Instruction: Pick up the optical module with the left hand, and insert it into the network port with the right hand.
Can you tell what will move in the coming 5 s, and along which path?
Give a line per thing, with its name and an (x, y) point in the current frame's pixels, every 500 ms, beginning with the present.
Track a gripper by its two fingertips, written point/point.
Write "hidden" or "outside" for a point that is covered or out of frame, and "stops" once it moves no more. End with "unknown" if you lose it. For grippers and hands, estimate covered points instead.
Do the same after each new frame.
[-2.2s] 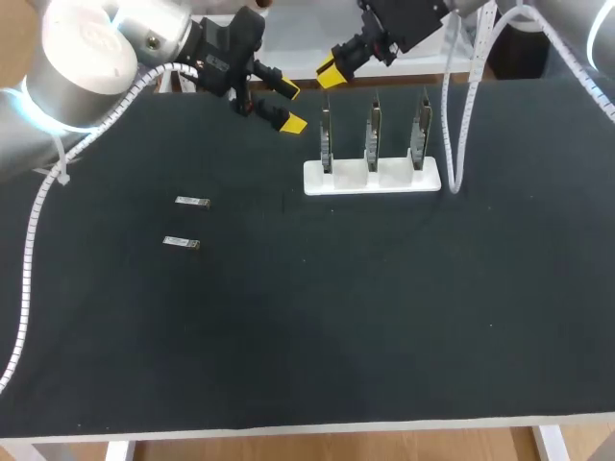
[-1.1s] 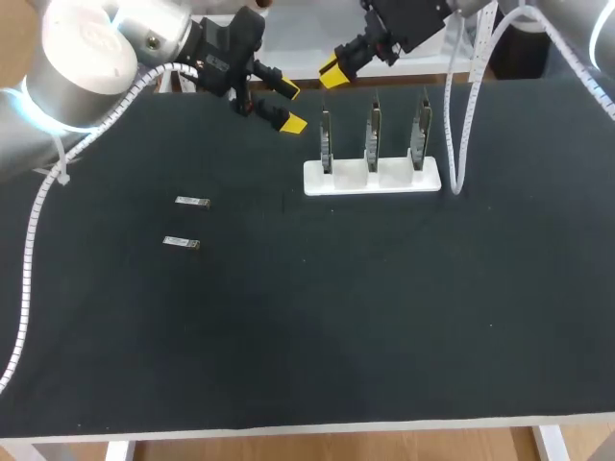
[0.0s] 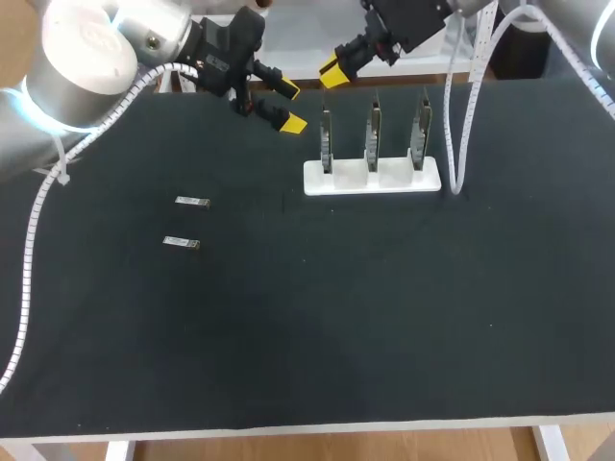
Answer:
silver optical module: (327, 97) (327, 96) (327, 95) (326, 95) (326, 96) (326, 96) (326, 96) (326, 98) (326, 100) (326, 104) (326, 110)
robot's right gripper: (323, 80)/(322, 76) (323, 81)/(322, 76) (323, 80)/(322, 75) (323, 80)/(322, 75) (322, 80)/(321, 76) (322, 80)/(321, 75) (322, 80)/(321, 75) (322, 82)/(321, 78) (322, 84)/(321, 79) (324, 87)/(323, 82) (326, 96)/(321, 70)

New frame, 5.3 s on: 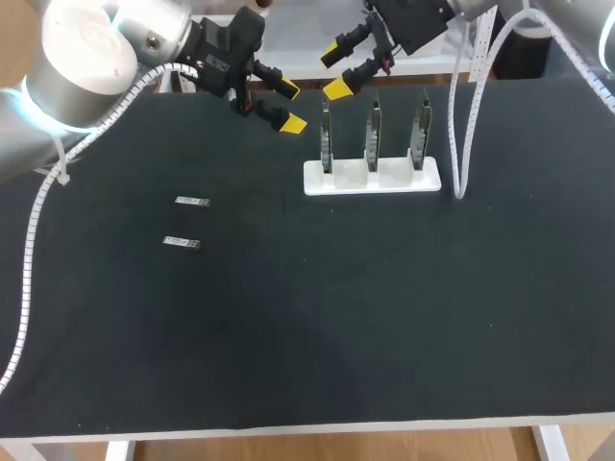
robot's right gripper: (327, 92)/(323, 64) (338, 96)/(332, 67) (345, 95)/(339, 64) (344, 86)/(341, 71) (339, 79)/(339, 79) (331, 83)/(330, 83) (326, 86)/(326, 86) (326, 90)/(326, 90) (325, 93)/(325, 93) (322, 95)/(322, 95) (323, 98)/(323, 97)

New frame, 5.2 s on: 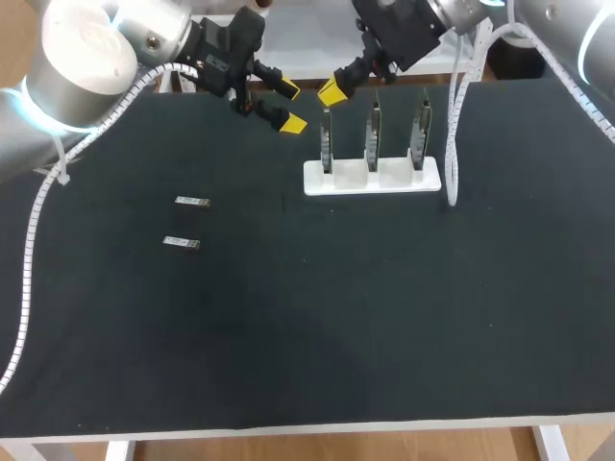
robot's right gripper: (323, 99)/(322, 99) (323, 90)/(323, 90) (323, 93)/(323, 92) (322, 95)/(322, 95) (323, 97)/(323, 97) (322, 98)/(322, 98) (323, 99)/(323, 99) (323, 99)/(323, 99) (322, 90)/(322, 90) (329, 70)/(329, 70) (369, 56)/(369, 56)

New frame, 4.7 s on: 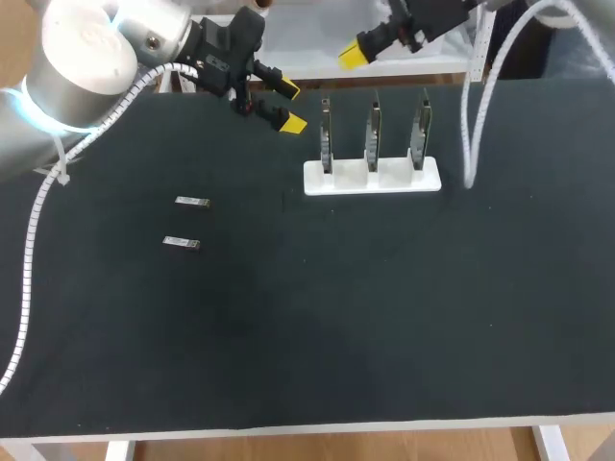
robot's left gripper: (296, 95)/(301, 126) (296, 95)/(302, 126) (296, 95)/(301, 126) (296, 95)/(301, 126) (296, 95)/(301, 126) (296, 95)/(301, 126) (296, 95)/(301, 126) (292, 95)/(298, 126) (260, 105)/(256, 141) (223, 129)/(212, 165) (204, 142)/(195, 178)
robot's right gripper: (343, 61)/(343, 61) (381, 62)/(381, 62) (400, 75)/(400, 75) (406, 78)/(406, 78) (409, 82)/(409, 82) (412, 82)/(412, 82) (414, 86)/(411, 74) (416, 93)/(409, 67) stops

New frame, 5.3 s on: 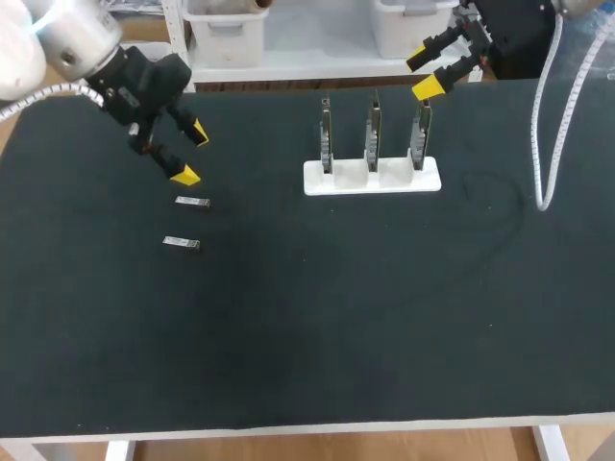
robot's left gripper: (203, 143)/(195, 179) (218, 145)/(210, 186) (205, 164)/(197, 206) (192, 169)/(184, 211) (189, 171)/(180, 210) (196, 188)/(183, 226) (195, 187)/(184, 225) (195, 185)/(182, 222) (194, 189)/(182, 226) stops

